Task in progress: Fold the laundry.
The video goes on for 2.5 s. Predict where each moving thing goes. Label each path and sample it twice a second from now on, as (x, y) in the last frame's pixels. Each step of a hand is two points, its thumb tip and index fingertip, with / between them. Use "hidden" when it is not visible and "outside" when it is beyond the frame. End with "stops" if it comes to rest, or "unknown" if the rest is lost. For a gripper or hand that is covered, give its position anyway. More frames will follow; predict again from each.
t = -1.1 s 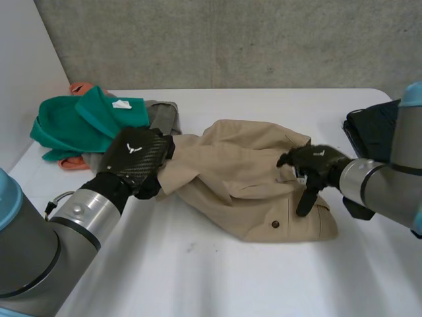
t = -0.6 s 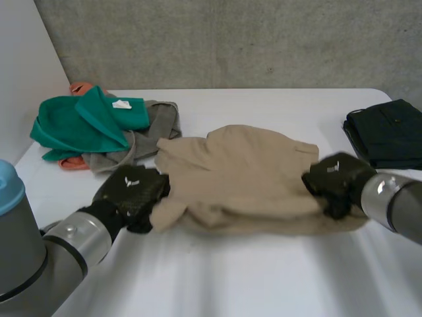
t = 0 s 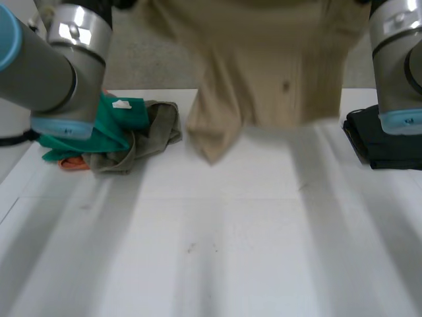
khaki shorts: (256, 59) (235, 137) (249, 201) (240, 191) (232, 180) (226, 172)
left robot hand: outside (165, 141)/(167, 129) (150, 229)/(157, 218) (148, 223)/(155, 211) (146, 216)/(152, 205) (144, 211)/(150, 199)
right robot hand: outside (299, 151)/(291, 137) (322, 256)/(312, 245) (315, 239)/(306, 228) (309, 222)/(300, 211) (304, 209)/(295, 197)

